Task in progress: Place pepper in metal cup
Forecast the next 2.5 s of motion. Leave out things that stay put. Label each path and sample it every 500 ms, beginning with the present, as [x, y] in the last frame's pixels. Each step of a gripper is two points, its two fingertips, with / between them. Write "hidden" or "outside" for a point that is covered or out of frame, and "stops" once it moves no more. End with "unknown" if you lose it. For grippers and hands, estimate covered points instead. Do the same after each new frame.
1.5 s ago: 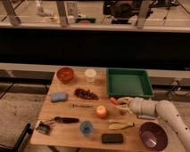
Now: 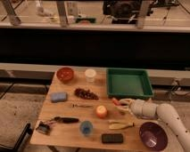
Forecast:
robot's right gripper: [120, 102]/[120, 101] [120, 102]/[120, 101] [120, 102]/[121, 101] [118, 106]/[121, 97] [118, 111]/[124, 93] [119, 111]/[127, 93]

